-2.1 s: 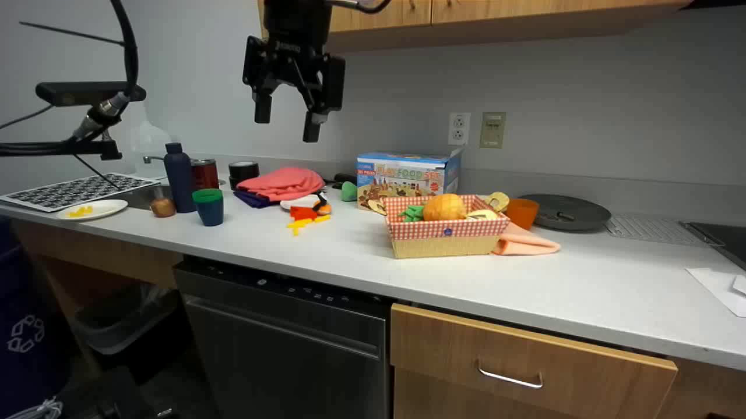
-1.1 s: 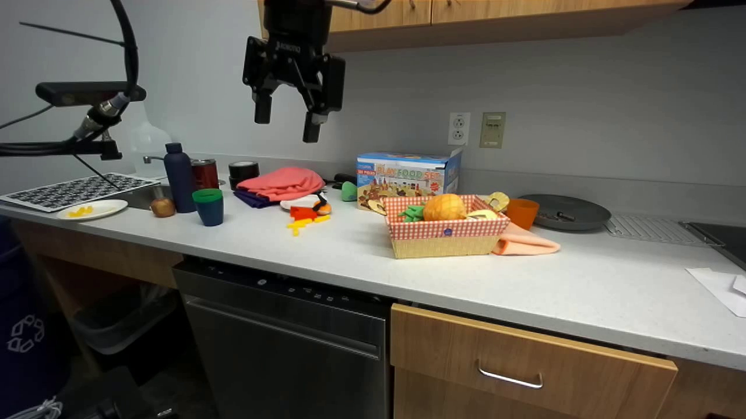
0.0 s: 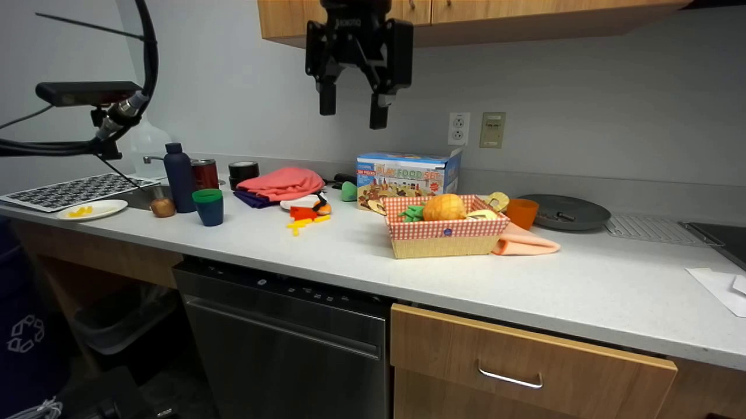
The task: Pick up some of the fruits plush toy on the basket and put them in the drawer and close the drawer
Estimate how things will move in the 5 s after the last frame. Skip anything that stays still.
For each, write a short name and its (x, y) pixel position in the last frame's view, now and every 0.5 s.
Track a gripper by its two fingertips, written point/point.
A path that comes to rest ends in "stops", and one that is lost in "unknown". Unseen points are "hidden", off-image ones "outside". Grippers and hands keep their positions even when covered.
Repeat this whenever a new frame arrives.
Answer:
gripper: (380, 127)/(332, 115) (397, 138)/(350, 123) (528, 212)/(474, 174) (551, 279)/(505, 229) (549, 288)/(504, 237) (584, 395)/(538, 327) outside/(540, 383) outside/(541, 382) outside/(509, 393) outside/(474, 362) (504, 413)/(477, 356)

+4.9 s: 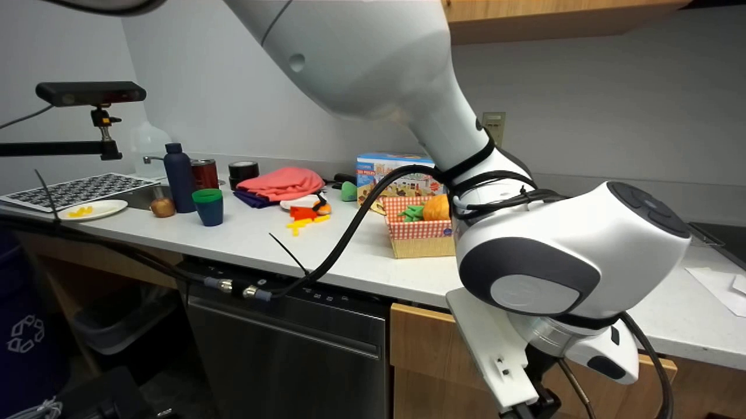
gripper: (505, 415)/(476, 357) (516, 414)/(497, 357) outside/(517, 368) outside/(524, 385) outside/(532, 395) outside/(535, 417) outside outside outside/(596, 363) (574, 409)/(545, 343) (569, 388)/(523, 336)

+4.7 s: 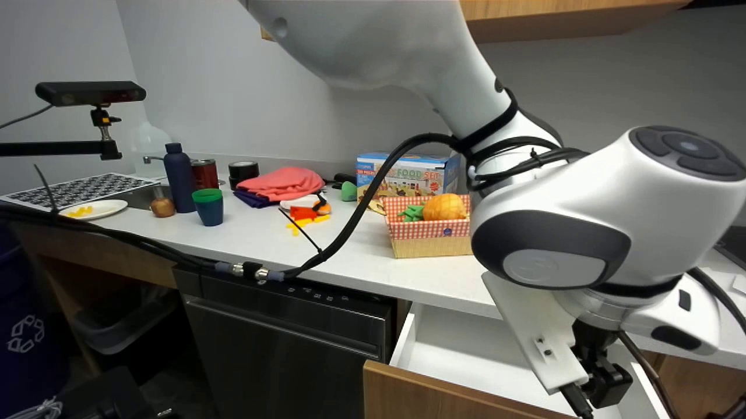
gripper: (575, 393)/(537, 334) (565, 392)/(518, 341) (562, 394)/(512, 347) (557, 416)/(500, 374) outside/(520, 409) outside outside (555, 351)/(487, 331) (526, 312)/(462, 297) (486, 269)/(433, 262) (461, 203)/(416, 205)

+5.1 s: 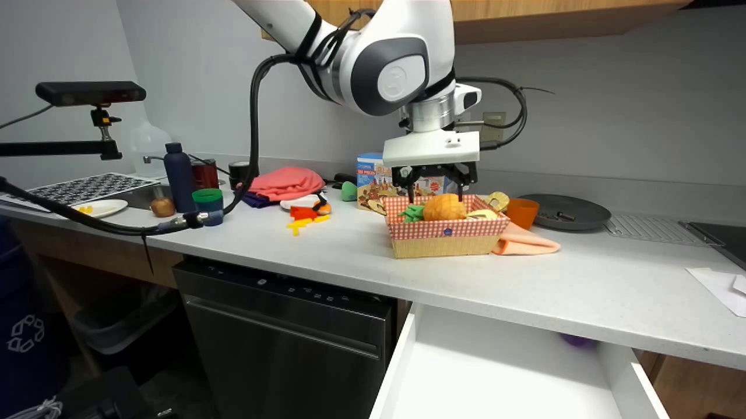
pineapple plush toy: (437, 212) (437, 212) (437, 212) (439, 202) (441, 191) (495, 227) (532, 297) (521, 346) (508, 370) (505, 394) (506, 399)
gripper: (459, 199)/(415, 200) (459, 194)/(419, 197) (464, 204)/(425, 207) (462, 218)/(437, 220) (446, 191)/(437, 192) (517, 201)/(505, 203) (564, 299)/(548, 298) (548, 336)/(513, 330) (542, 307)/(481, 297) (497, 250)/(449, 243) (463, 202)/(421, 200)

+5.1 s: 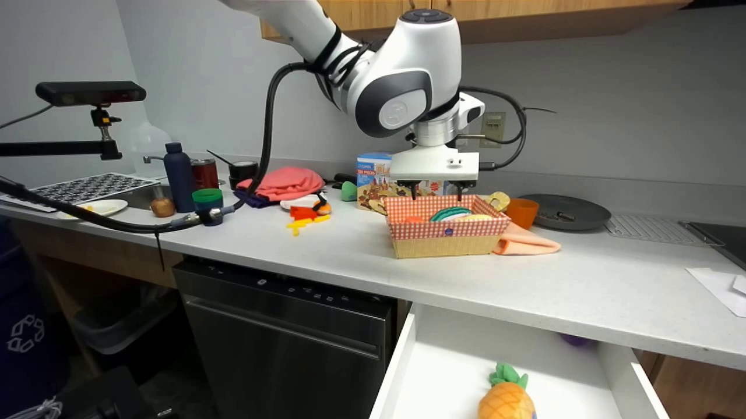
green striped watermelon plush: (450, 219) (450, 219) (448, 221) (447, 224) (447, 227) (451, 232) (451, 233) (450, 235) (449, 235) hidden hidden
gripper: (459, 198)/(417, 198) (441, 202)/(403, 203) (449, 220)/(411, 221) (460, 231)/(420, 231) (458, 240)/(418, 238) (461, 246)/(420, 242) (459, 245)/(419, 241) (455, 247)/(418, 243) (445, 249)/(429, 247) (437, 245)/(437, 245) (437, 235)/(437, 235)

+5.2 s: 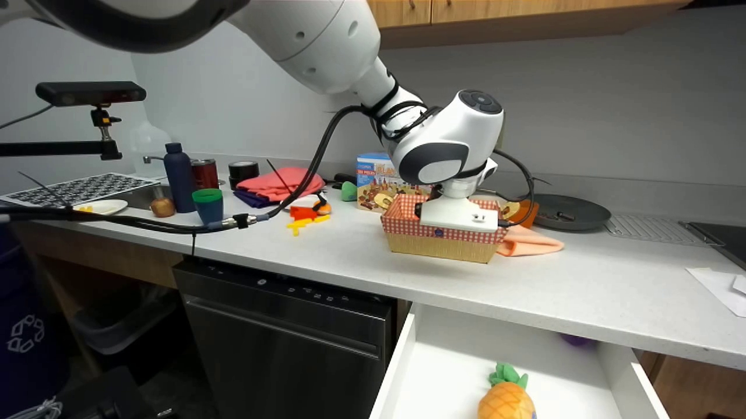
gripper: (437, 235)/(436, 235) (433, 232)/(433, 232) (430, 226)/(430, 226) (435, 212)/(435, 212) (448, 191)/(440, 192) (464, 129)/(432, 137) (468, 136)/(430, 146) (478, 174)/(439, 182) (486, 192)/(448, 200) (485, 202)/(446, 207) (483, 204)/(444, 207)

